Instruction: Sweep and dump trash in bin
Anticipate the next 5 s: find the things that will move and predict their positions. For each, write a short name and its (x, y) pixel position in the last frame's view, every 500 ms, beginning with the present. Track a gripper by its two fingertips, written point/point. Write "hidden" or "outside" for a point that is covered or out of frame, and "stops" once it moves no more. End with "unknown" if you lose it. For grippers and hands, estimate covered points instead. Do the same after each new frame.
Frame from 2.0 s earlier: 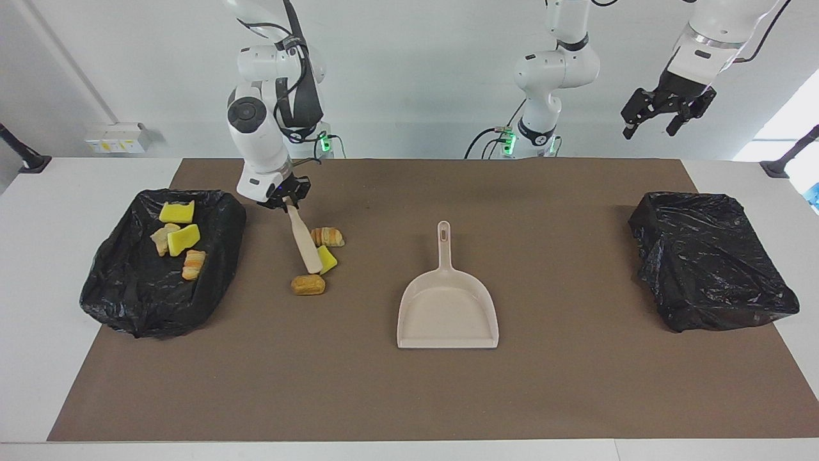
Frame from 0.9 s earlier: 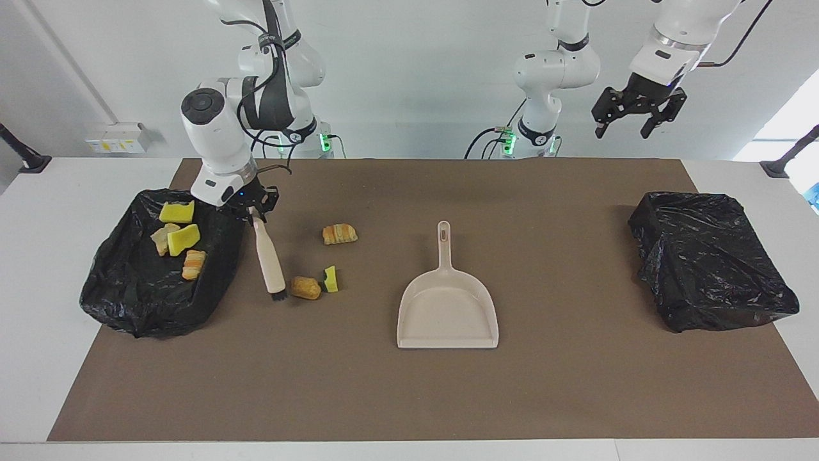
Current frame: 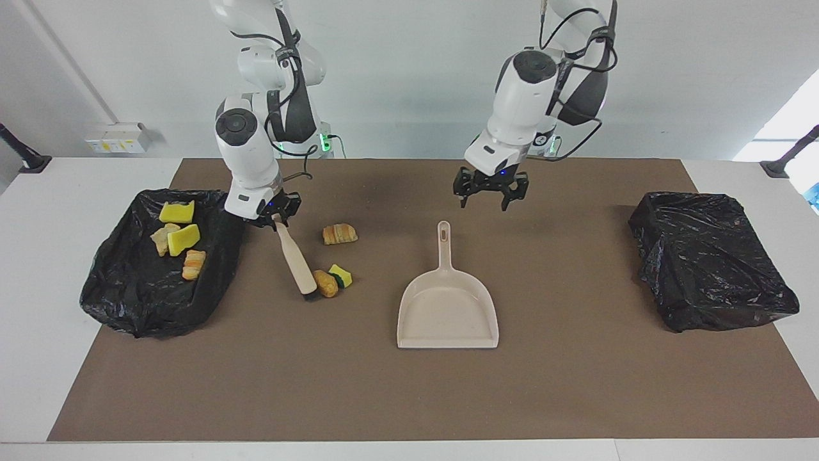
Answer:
beige hand brush: (294, 256) (332, 246) (314, 242) (302, 237) (305, 224) (321, 223) (339, 234) (356, 234) (372, 234) (397, 236) (422, 227)
beige dustpan: (447, 300) (447, 300) (447, 300) (440, 302) (451, 308) (479, 313) (486, 273) (474, 267) (461, 261) (452, 257) (452, 259)
striped croissant piece: (339, 234) (339, 234) (339, 234) (339, 234) (339, 234) (340, 234) (357, 234) (372, 233) (387, 232) (406, 231) (414, 241)
yellow and green sponge piece: (339, 277) (377, 263) (379, 262) (379, 262) (379, 262) (379, 262) (379, 262) (392, 260) (405, 258) (442, 250) (453, 249)
golden brown bread roll: (325, 283) (363, 268) (365, 268) (365, 268) (365, 268) (365, 268) (365, 268) (378, 267) (391, 266) (416, 263) (432, 266)
robot's left gripper: (462, 207)/(499, 210) (433, 241)/(468, 244) (429, 241)/(463, 247) (436, 244)/(452, 248) (452, 249)/(464, 252) (505, 252)/(518, 258) (539, 232)/(548, 242) (518, 230)/(523, 240) (506, 231)/(510, 241) stops
robot's right gripper: (276, 229)/(285, 225) (309, 221)/(317, 216) (299, 214)/(308, 209) (284, 206)/(293, 204) (296, 188)/(305, 188) (325, 189)/(333, 191) (345, 204)/(353, 205) (357, 211)/(366, 211) (368, 207)/(377, 206) (389, 205)/(397, 203) (424, 204)/(433, 201)

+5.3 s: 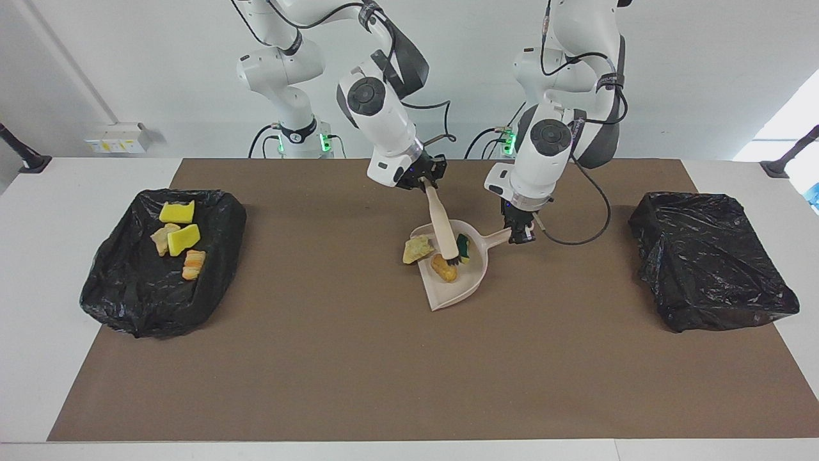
beige hand brush: (439, 222) (403, 222) (362, 222) (360, 220) (360, 220) (357, 225) (381, 224) (408, 223) (418, 221) (424, 215) (424, 209)
beige dustpan: (453, 260) (453, 262) (453, 262) (453, 262) (454, 265) (454, 265) (465, 270) (478, 276) (502, 279) (554, 280) (634, 275)
striped croissant piece: (418, 248) (416, 249) (416, 250) (416, 250) (416, 252) (416, 252) (426, 259) (438, 267) (463, 269) (514, 274) (594, 273)
yellow and green sponge piece: (459, 248) (459, 250) (459, 251) (459, 251) (462, 252) (462, 252) (470, 257) (479, 262) (502, 263) (550, 263) (623, 258)
golden brown bread roll: (443, 268) (438, 277) (435, 280) (435, 280) (438, 283) (438, 283) (449, 290) (462, 298) (489, 302) (547, 306) (636, 303)
robot's left gripper: (507, 231)/(512, 242) (507, 232)/(512, 242) (507, 232)/(512, 242) (507, 232)/(512, 242) (508, 232)/(514, 242) (508, 232)/(514, 242) (509, 232)/(514, 242) (525, 237)/(533, 246) (548, 236)/(556, 245) (599, 227)/(610, 236) (677, 219)/(690, 227)
robot's right gripper: (426, 191)/(435, 187) (388, 184)/(398, 181) (344, 188)/(354, 185) (343, 186)/(352, 183) (343, 186)/(352, 183) (343, 191)/(352, 188) (365, 198)/(374, 196) (398, 193)/(407, 191) (411, 187)/(420, 186) (415, 180)/(424, 178) (412, 172)/(421, 170)

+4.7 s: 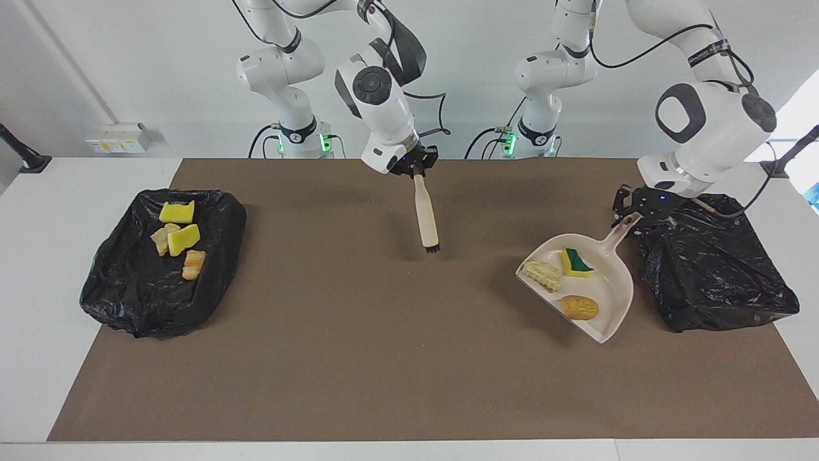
beige hand brush: (425, 211) (424, 206) (427, 200) (433, 196) (435, 196) (438, 196) (439, 196) (439, 194) (437, 189) stops
beige dustpan: (582, 279) (680, 271) (752, 264) (773, 262) (762, 264) (754, 258) (756, 251) (759, 242) (770, 225) (756, 215) (701, 227)
striped croissant piece: (543, 275) (639, 272) (716, 273) (738, 274) (719, 270) (704, 256) (702, 245) (701, 239) (699, 242) (699, 243) hidden
yellow and green sponge piece: (576, 262) (664, 255) (733, 252) (756, 253) (748, 253) (744, 243) (750, 235) (754, 228) (734, 224) (699, 223) hidden
golden brown bread roll: (578, 307) (687, 299) (773, 293) (796, 292) (771, 291) (737, 288) (725, 284) (722, 279) stops
robot's left gripper: (635, 225)/(646, 233) (703, 214)/(718, 221) (760, 202)/(776, 206) (779, 210)/(795, 213) (777, 207)/(794, 212) (784, 201)/(800, 207) (812, 191)/outside outside outside outside (762, 155)/(779, 163)
robot's right gripper: (414, 175)/(423, 173) (411, 169)/(420, 167) (411, 165)/(420, 163) (427, 163)/(435, 162) (430, 167)/(438, 166) (432, 169)/(440, 168) (428, 169)/(443, 168) (413, 157)/(446, 156) (383, 153)/(419, 150) (327, 161)/(367, 154) (259, 169)/(303, 159)

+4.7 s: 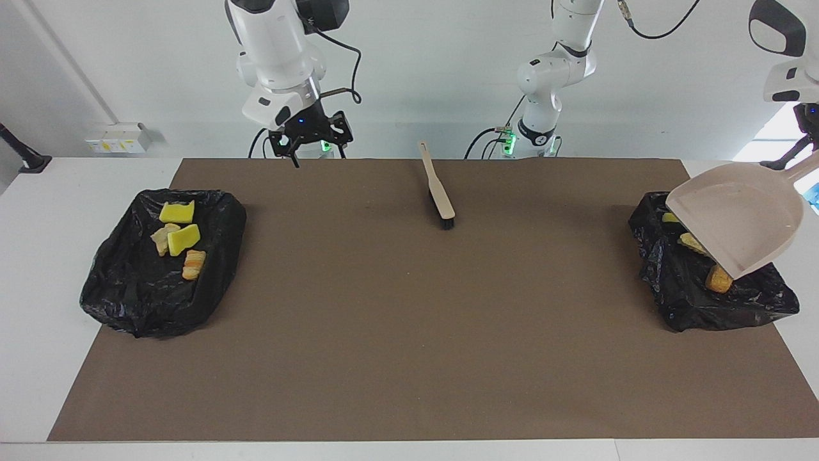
beige dustpan: (741, 213) (664, 239) (575, 263) (487, 288) (462, 295) (445, 298) stops
robot's left gripper: (818, 151)/outside (706, 169)/(724, 175) (573, 193)/(588, 195) (470, 226)/(483, 228) (437, 243)/(449, 244) (429, 242)/(454, 240) (478, 246)/(511, 238) (555, 209)/(593, 203) (607, 180)/(648, 178) (619, 141)/(663, 139) (616, 142)/(660, 140)
robot's right gripper: (297, 165)/(339, 156) (234, 171)/(278, 162) (200, 167)/(245, 163) (173, 156)/(218, 155) (180, 158)/(224, 159) stops

